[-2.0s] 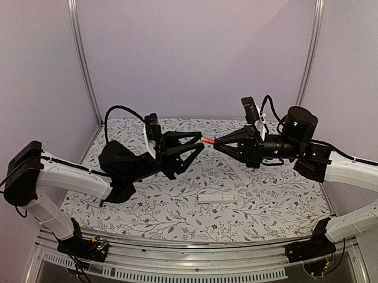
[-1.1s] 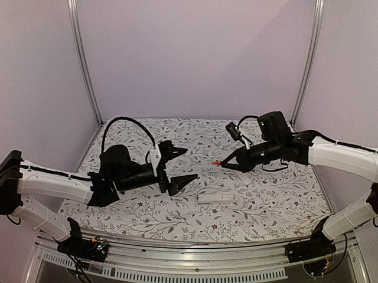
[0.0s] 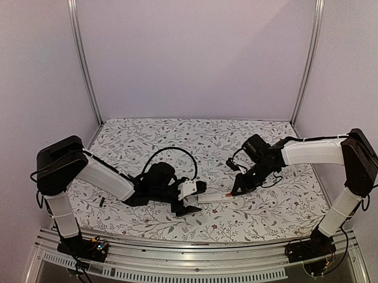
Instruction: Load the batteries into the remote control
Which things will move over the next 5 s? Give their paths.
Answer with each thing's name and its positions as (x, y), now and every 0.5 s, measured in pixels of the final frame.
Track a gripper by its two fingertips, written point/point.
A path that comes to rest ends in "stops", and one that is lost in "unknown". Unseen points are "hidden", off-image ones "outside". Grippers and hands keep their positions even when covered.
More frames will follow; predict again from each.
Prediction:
robot's left gripper: (198, 189)/(200, 209) (202, 194)/(202, 211) (203, 195)/(203, 211) (202, 194)/(202, 210) (200, 193)/(199, 208) (199, 192)/(199, 207) (198, 189)/(198, 206) (167, 152)/(180, 164) (118, 164)/(134, 176) (91, 184)/(110, 175) (85, 206)/(101, 194)
robot's right gripper: (233, 194)/(234, 194) (230, 194)/(231, 193) (228, 192)/(231, 191) (226, 185)/(233, 180) (228, 190)/(230, 182) (227, 194)/(228, 190) (225, 195)/(226, 189) (220, 165)/(224, 158) (220, 168)/(229, 158) (218, 168)/(226, 159) (216, 169)/(224, 160)

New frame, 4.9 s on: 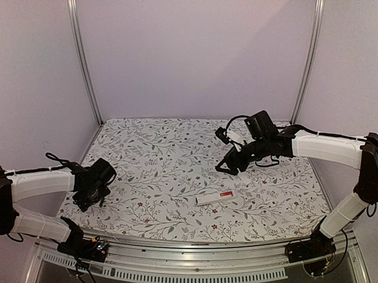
black battery: (102, 202) hidden hidden hidden hidden hidden hidden (146, 139) (171, 125) (174, 127) (175, 127)
robot's left gripper: (85, 204)/(101, 192) (93, 205)/(108, 195) (98, 203)/(108, 196) (101, 201)/(108, 197) (104, 201)/(109, 198) (106, 201)/(107, 200) (110, 181)/(111, 180) (148, 131)/(148, 131) (172, 123)/(172, 123) (173, 124)/(174, 125) (175, 126)/(176, 126)
robot's right gripper: (216, 169)/(224, 159) (216, 170)/(224, 160) (217, 171)/(225, 161) (217, 171)/(225, 161) (218, 171)/(225, 161) (217, 169)/(225, 159) (216, 166)/(223, 155) (187, 143)/(193, 133) (171, 144)/(175, 137) (168, 142)/(170, 136) (168, 142)/(169, 137)

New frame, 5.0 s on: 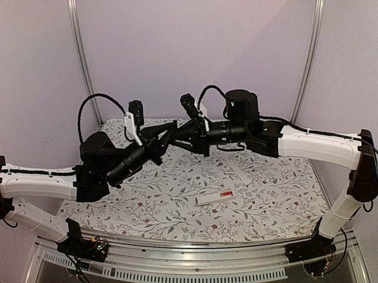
black battery: (175, 127) (175, 127) (180, 130) (192, 148) (193, 151) (194, 151) (187, 147) (191, 140) (194, 137) stops
robot's left gripper: (175, 126)/(176, 126) (176, 126)/(176, 126) (165, 126)/(180, 133) (174, 135)/(186, 153) (191, 147)/(195, 153) (192, 143)/(196, 150) (187, 144)/(187, 144) (185, 133)/(186, 133) (188, 132)/(189, 132) (190, 131)/(190, 131) (189, 131)/(196, 140)
robot's right gripper: (168, 142)/(169, 137) (169, 139)/(170, 137) (174, 141)/(175, 139) (190, 158)/(190, 156) (192, 161)/(192, 159) (192, 160)/(192, 158) (192, 162)/(192, 152) (196, 149)/(201, 133) (193, 139)/(196, 131) (193, 140)/(194, 136) (195, 143)/(195, 141)

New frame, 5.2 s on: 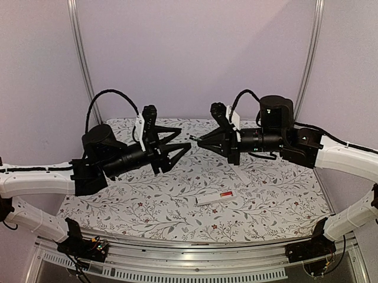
black battery: (196, 139) (203, 153) (202, 164) (202, 167) (201, 167) (208, 176) (218, 187) (225, 195) stops
robot's left gripper: (180, 131)/(190, 145) (184, 146)/(189, 167) (194, 160)/(195, 177) (198, 165)/(199, 173) (199, 167)/(199, 169) (198, 177)/(199, 179) (215, 191)/(216, 192) (221, 195)/(221, 196) (221, 195)/(222, 196) (224, 195)/(224, 198) (222, 191)/(225, 205)
robot's right gripper: (199, 143)/(199, 141) (206, 163)/(206, 162) (206, 169)/(206, 168) (206, 171)/(206, 170) (206, 172)/(205, 170) (226, 155)/(233, 147) (237, 177)/(243, 176) (236, 180)/(242, 180) (236, 184)/(242, 183) (235, 187)/(239, 187) (236, 188)/(240, 188)

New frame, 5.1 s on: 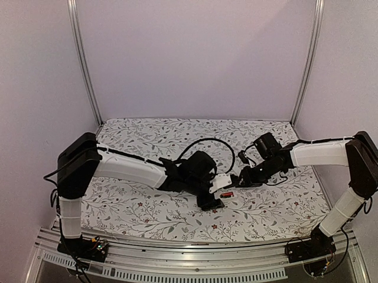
robot's left gripper: (219, 189)/(223, 206) (195, 187)/(201, 207) (199, 189)/(204, 205) (201, 197)/(204, 207) stops
robot's right gripper: (236, 185)/(241, 185) (222, 185)/(228, 185) (221, 189)/(226, 188) (221, 191)/(225, 190) (221, 192)/(225, 191) (221, 195)/(225, 194) (223, 195)/(226, 194) (223, 195)/(226, 194) (219, 193)/(226, 190) (224, 186)/(224, 186) (225, 193)/(225, 193)

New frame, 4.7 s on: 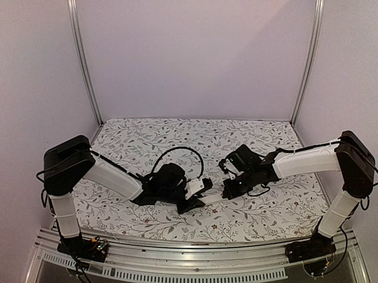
robot's left gripper: (202, 199)/(204, 205) (201, 196)/(204, 207) (196, 166)/(206, 186) (180, 163)/(195, 179) (182, 163)/(196, 179) (184, 163)/(198, 179) (184, 165)/(198, 180) (184, 166)/(197, 182) (184, 166)/(197, 182) (184, 166)/(197, 182) (207, 161)/(221, 168)
robot's right gripper: (225, 194)/(225, 194) (225, 182)/(229, 180) (234, 145)/(239, 144) (229, 158)/(233, 157) (229, 160)/(232, 159) (231, 159)/(232, 158) (230, 159)/(232, 158) (230, 160)/(231, 159) (230, 159)/(230, 159) (234, 155)/(234, 155) (235, 149)/(235, 149)

